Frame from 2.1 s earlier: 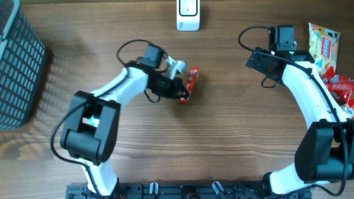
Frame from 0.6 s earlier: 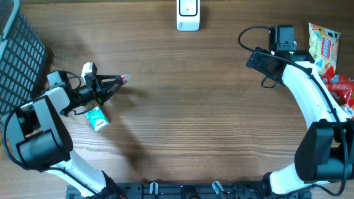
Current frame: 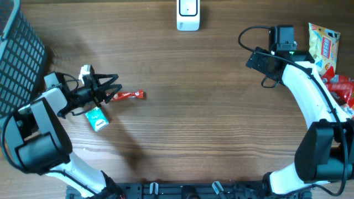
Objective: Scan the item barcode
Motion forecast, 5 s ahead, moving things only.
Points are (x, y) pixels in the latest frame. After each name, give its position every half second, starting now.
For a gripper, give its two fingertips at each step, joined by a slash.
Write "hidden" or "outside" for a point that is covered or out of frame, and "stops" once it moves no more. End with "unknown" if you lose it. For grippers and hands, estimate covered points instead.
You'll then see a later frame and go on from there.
robot's left gripper: (121, 85)/(118, 78) (115, 102)/(125, 92) (112, 103)/(116, 76) (121, 108)/(119, 92) (116, 104)/(114, 89) (117, 98)/(115, 89) (113, 95)/(113, 95) (110, 91)/(110, 91) (105, 91)/(106, 89) (69, 86)/(86, 61) (25, 126)/(34, 93)
robot's right gripper: (254, 62)/(278, 74) (254, 62)/(278, 74) (254, 62)/(278, 74) (254, 62)/(278, 74) (254, 62)/(278, 74) (254, 62)/(278, 74) (254, 62)/(278, 74) (254, 62)/(278, 74) (254, 62)/(278, 74) (235, 37)/(257, 47) (155, 80)/(174, 60)

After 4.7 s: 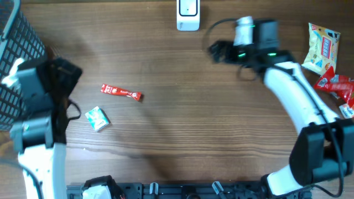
red stick sachet: (121, 92) (121, 92) (121, 92) (121, 92) (121, 92) (121, 92) (120, 90) (120, 88) (142, 68) (171, 45) (209, 27)
robot's left gripper: (48, 92)/(65, 64) (22, 139)/(25, 105) (25, 141)/(28, 107) (26, 142)/(30, 108) (28, 144)/(32, 110) stops
robot's right gripper: (205, 52)/(227, 52) (136, 86)/(149, 65) (121, 104)/(133, 83) (118, 104)/(130, 84) (119, 109)/(127, 88) (123, 105)/(132, 87) (127, 97)/(133, 88) (131, 91)/(131, 91) (146, 73)/(146, 73) (174, 55)/(174, 55) (218, 34)/(218, 34)

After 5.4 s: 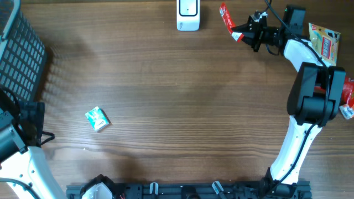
red stick sachet: (231, 23) (233, 20) (236, 31) (239, 40) (238, 42) (242, 42) (243, 42) (231, 44) (217, 47) (210, 48) (205, 44)
robot's right gripper: (231, 31)/(231, 31) (234, 28)/(234, 28) (243, 25)/(243, 26) (239, 48)/(239, 49) (239, 50)/(239, 50) (245, 49)/(244, 50) (246, 49)/(246, 50) (229, 53)/(229, 54) (222, 55)/(222, 55) (210, 57)/(210, 57) (208, 53)/(208, 53)

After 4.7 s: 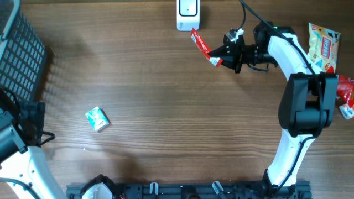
red stick sachet: (205, 48) (205, 40) (187, 22) (189, 14) (191, 10) (193, 7) (205, 10) (248, 31) (292, 53) (324, 69) (324, 69)
robot's right gripper: (208, 55)/(208, 56) (208, 49)/(208, 49) (190, 32)/(190, 32) (189, 22)/(189, 22) (183, 21)/(183, 21) (196, 14)/(196, 13) (203, 10)/(204, 10) (295, 21)/(296, 21) (332, 59)/(332, 60) (326, 51)/(346, 72) (332, 42)/(351, 70)

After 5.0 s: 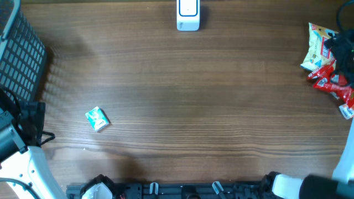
robot's right gripper: (334, 42)/(353, 71) (249, 73)/(279, 84) (242, 79)/(272, 89) (241, 78)/(272, 85) (255, 73)/(288, 73) (254, 94)/(285, 89) (249, 103)/(281, 96) (247, 104)/(278, 95) (246, 104)/(277, 98) (252, 102)/(283, 99) (253, 102)/(283, 99)

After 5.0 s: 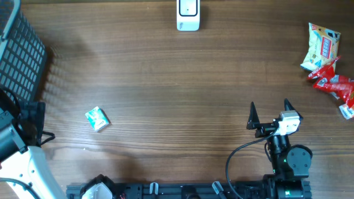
robot's left gripper: (30, 145)/(33, 111) (30, 145)/(33, 111) (30, 145)/(33, 111) (48, 127)/(62, 97) (65, 123)/(92, 103) (69, 128)/(98, 113) (89, 116)/(120, 114) (89, 104)/(120, 104) (90, 102)/(121, 104) (86, 101)/(116, 101) (86, 101)/(115, 100)

